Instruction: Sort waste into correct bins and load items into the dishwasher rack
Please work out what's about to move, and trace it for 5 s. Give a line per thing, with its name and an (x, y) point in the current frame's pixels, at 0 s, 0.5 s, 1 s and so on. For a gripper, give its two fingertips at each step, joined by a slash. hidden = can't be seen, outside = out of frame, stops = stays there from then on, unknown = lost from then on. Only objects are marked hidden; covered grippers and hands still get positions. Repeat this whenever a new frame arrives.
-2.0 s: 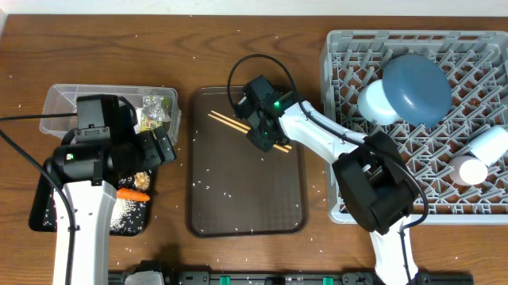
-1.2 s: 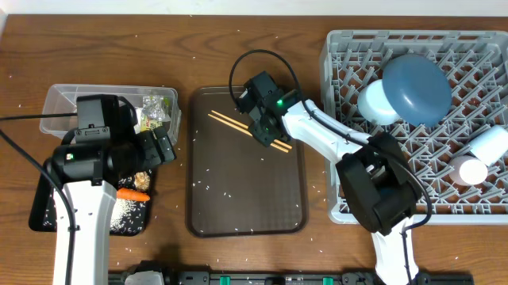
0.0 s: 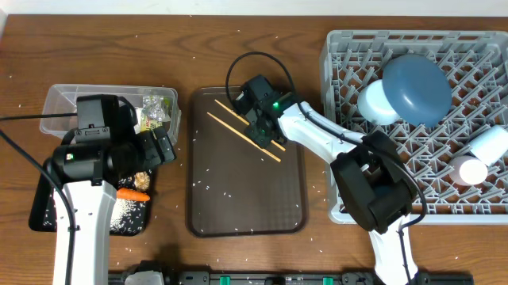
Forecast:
wooden chopstick: (250, 125) (267, 113) (345, 95) hidden hidden hidden hidden hidden hidden hidden (337, 154)
wooden chopstick: (244, 137) (244, 137) (244, 137) (244, 137) (244, 137) (244, 137) (244, 137) (275, 112) (329, 101) (341, 132) (343, 141)
robot's right gripper: (259, 132)/(259, 132) (274, 117)/(274, 117) (346, 110)/(346, 110) (350, 135)/(353, 135) (299, 121)/(314, 118) (248, 140)/(259, 133) (252, 146)/(259, 141) (266, 145)/(266, 145) (345, 114)/(345, 114) (339, 143)/(344, 144) (332, 147)/(361, 147)

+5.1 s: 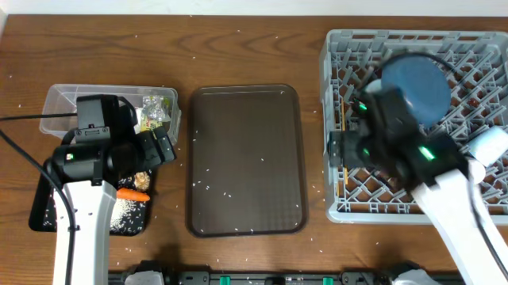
robot's left gripper: (132, 159)/(171, 145) (132, 159)/(171, 145) (132, 159)/(171, 145) (132, 159)/(171, 145) (132, 159)/(171, 145) (132, 159)/(171, 145) (132, 141)/(171, 130) (127, 144)/(171, 142) (120, 159)/(166, 156) (130, 162)/(173, 160) (130, 164)/(171, 161)
robot's right gripper: (329, 148)/(371, 146) (386, 187)/(440, 185) (386, 172)/(439, 170) (367, 166)/(412, 165) (368, 161)/(412, 161) stops

